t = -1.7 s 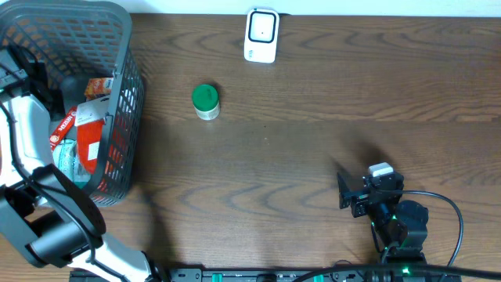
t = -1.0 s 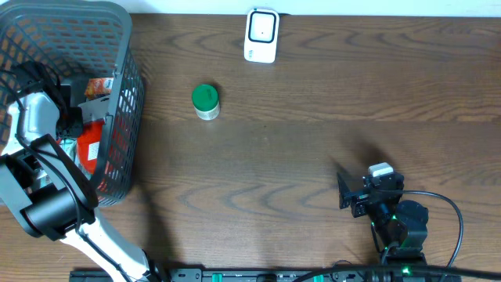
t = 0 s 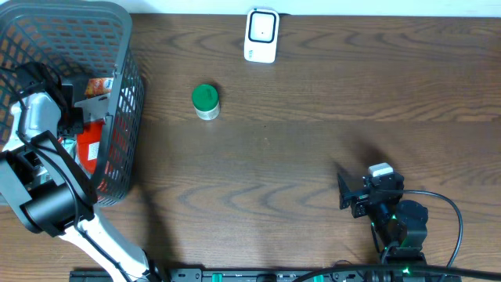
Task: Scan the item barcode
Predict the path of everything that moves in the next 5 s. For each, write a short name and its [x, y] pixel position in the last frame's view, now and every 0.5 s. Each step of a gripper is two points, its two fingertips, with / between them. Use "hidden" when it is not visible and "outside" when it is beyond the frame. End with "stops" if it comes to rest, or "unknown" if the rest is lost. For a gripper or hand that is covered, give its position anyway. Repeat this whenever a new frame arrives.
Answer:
red Nescafe sachet: [64, 127] [65, 125] [65, 124] [66, 123] [66, 123] [67, 123] [67, 123] [67, 123] hidden hidden [88, 31]
robot's left gripper: [65, 130]/[68, 130] [37, 104]/[41, 104] [19, 98]/[37, 97] [50, 125]/[72, 126] [54, 125]/[77, 128] [54, 129]/[77, 131] [62, 128]/[69, 129] [64, 127]/[65, 127] [52, 115]/[54, 116] [32, 87]/[34, 87] [65, 49]/[68, 49]

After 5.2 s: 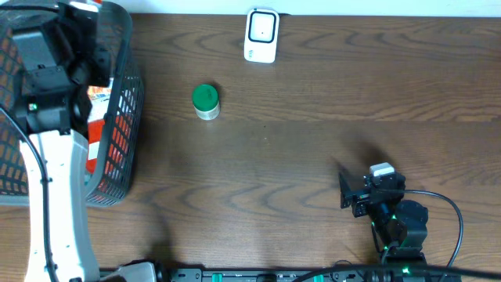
red Nescafe sachet: [88, 31] [128, 94] [169, 157] [177, 169] stops
robot's left gripper: [87, 45]/[90, 45] [162, 72]/[165, 74] [180, 97]/[182, 97] [182, 97]/[183, 98] [180, 93]/[182, 94] [114, 27]/[134, 35] [16, 54]/[59, 56] [48, 129]/[79, 125] [39, 140]/[70, 135] [47, 155]/[77, 151] [57, 159]/[78, 156]

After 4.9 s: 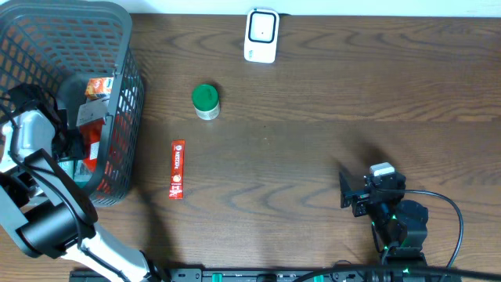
light teal packet: [58, 164] [57, 162] [54, 156] [46, 142] hidden [63, 85] [75, 75] [120, 72] [157, 87] [186, 106] [199, 115]
robot's left gripper: [53, 159]/[80, 156] [60, 158]/[72, 157] [56, 146]/[59, 146] [46, 136]/[49, 136] [41, 110]/[44, 109] [54, 80]/[59, 80] [66, 58]/[71, 58] [122, 50]/[127, 51] [165, 82]/[169, 82] [189, 97]/[192, 98] [196, 106]/[199, 107]

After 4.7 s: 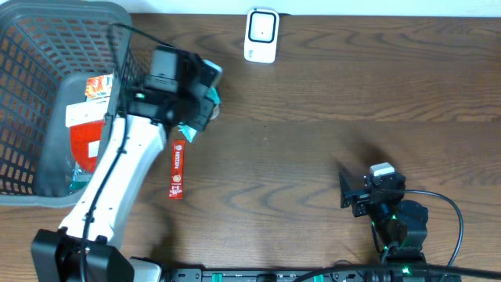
light teal packet: [198, 112] [199, 117] [200, 122] [204, 118] [201, 125] [204, 133] [215, 136] [228, 136] [231, 132] [205, 132] [206, 132]
green-lidded jar: [206, 102] hidden hidden [211, 88] stops
robot's left gripper: [203, 104]/[206, 106] [198, 116]/[200, 117] [200, 119]/[203, 121] [206, 106]/[209, 107] [198, 122]/[201, 123] [206, 127]/[210, 128] [216, 130]/[218, 130] [232, 132]/[234, 133] [237, 126]/[239, 127] [202, 121]/[215, 125] [199, 119]/[218, 124]

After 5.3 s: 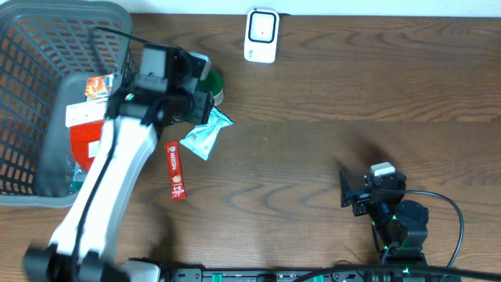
robot's left gripper: [192, 96]/[214, 103] [120, 29]/[161, 37] [6, 51]/[48, 40] [47, 77]/[79, 70] [70, 89]/[98, 83] [73, 87]/[100, 81] [79, 89]/[107, 86] [87, 87]/[116, 85] [88, 84]/[117, 82] [95, 92]/[123, 92] [95, 90]/[123, 91]
robot's right gripper: [341, 172]/[379, 164] [341, 172]/[379, 164] [341, 173]/[379, 164] [341, 174]/[379, 165] [342, 173]/[381, 166] [342, 174]/[380, 167] [340, 178]/[377, 171] [339, 180]/[376, 174] stops

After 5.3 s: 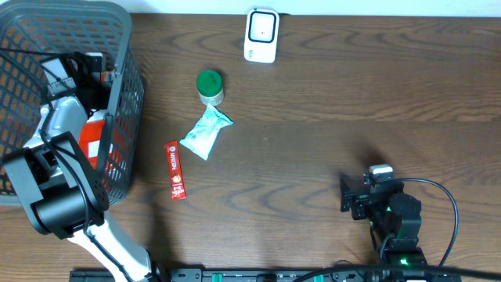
small orange box: [102, 80] [102, 79] [102, 79] [102, 79] [102, 79] [99, 74] [88, 58] [88, 38] [92, 17] [145, 23] [180, 36]
robot's left gripper: [94, 88]/[122, 89] [86, 86]/[120, 85] [84, 86]/[119, 85] [88, 90]/[122, 88] [93, 87]/[116, 86] [92, 87]/[115, 85] [73, 62]/[97, 61] [57, 43]/[84, 42] [78, 24]/[107, 26] [133, 26]/[159, 32] [176, 54]/[197, 61]

